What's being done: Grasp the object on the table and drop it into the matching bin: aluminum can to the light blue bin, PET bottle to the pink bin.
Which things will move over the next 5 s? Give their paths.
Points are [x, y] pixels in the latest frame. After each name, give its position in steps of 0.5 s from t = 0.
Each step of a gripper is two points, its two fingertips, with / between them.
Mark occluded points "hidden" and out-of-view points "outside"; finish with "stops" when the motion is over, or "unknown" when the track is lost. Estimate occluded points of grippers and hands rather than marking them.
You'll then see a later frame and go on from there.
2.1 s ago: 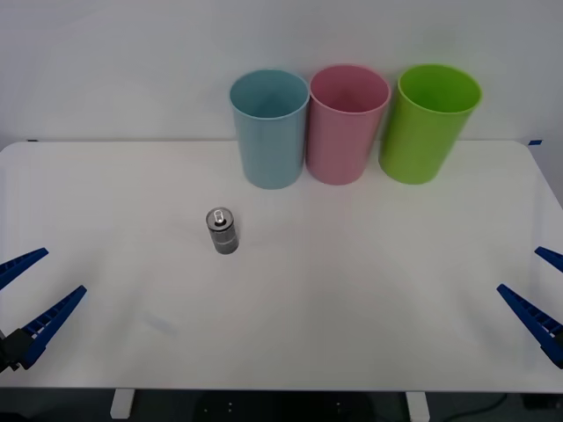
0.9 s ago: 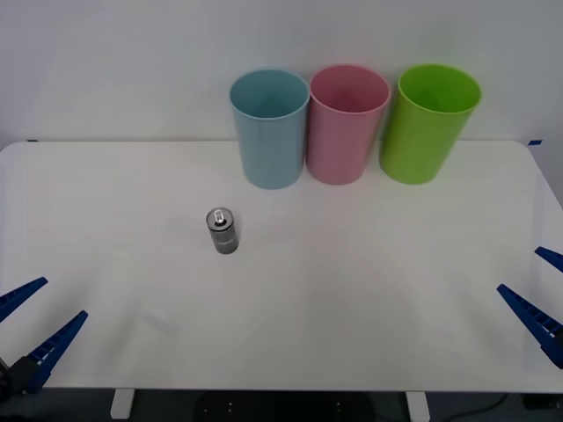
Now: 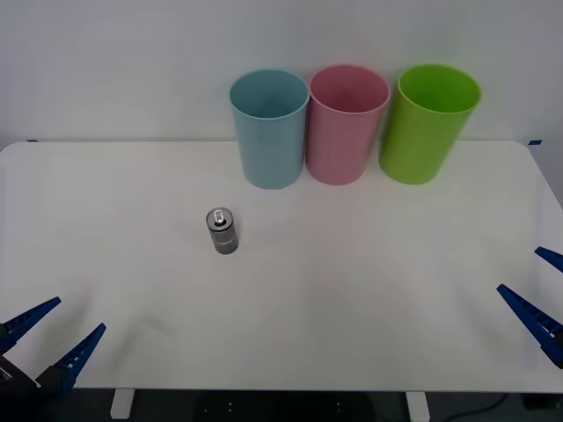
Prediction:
silver aluminum can: [223, 231] [223, 231] [223, 231] [223, 231] [223, 231] [223, 231] [223, 231] [223, 231] [223, 231] [208, 227] [191, 222]
robot's left gripper: [101, 324]/[60, 300] [141, 300]/[104, 277] [171, 288]/[132, 262] [187, 280]/[148, 254] [203, 265]/[166, 241] [220, 251]/[183, 229] [231, 241]/[194, 220] [243, 233]/[206, 213] [244, 232]/[211, 214] [233, 225]/[228, 222] [217, 219]/[215, 218]

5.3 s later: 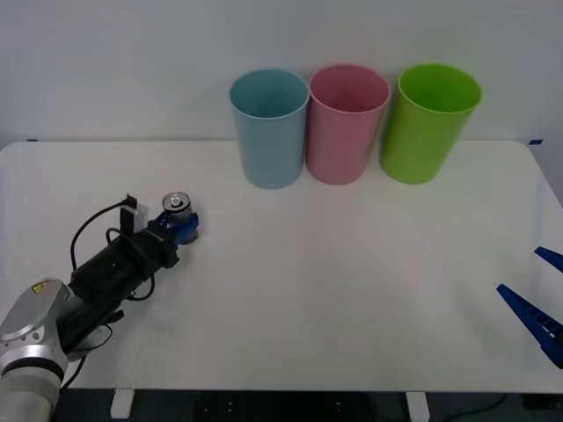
silver aluminum can: [180, 218] [161, 189] [157, 155] [152, 111] [167, 74] [203, 55] [234, 45] [253, 40] [261, 41] hidden hidden
robot's left gripper: [192, 211]/[190, 210] [171, 183]/[169, 182] [167, 147]/[165, 146] [161, 106]/[159, 106] [171, 58]/[169, 58] [213, 46]/[211, 46] [248, 38]/[246, 37] [257, 33]/[255, 32] [271, 35]/[268, 34] [282, 37]/[261, 31] [293, 39]/[248, 29]

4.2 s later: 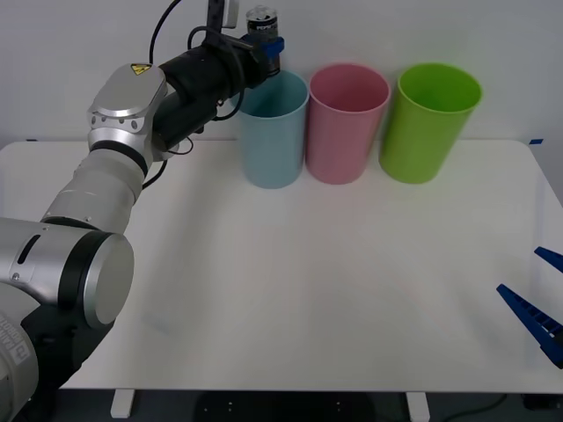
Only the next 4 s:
robot's left gripper: [272, 36]/[270, 35] [289, 39]/[254, 30] [285, 41]/[242, 32] [244, 52]/[207, 42] [185, 86]/[152, 71] [132, 134]/[102, 113] [84, 187]/[49, 156] [46, 232]/[10, 197] [32, 249]/outside

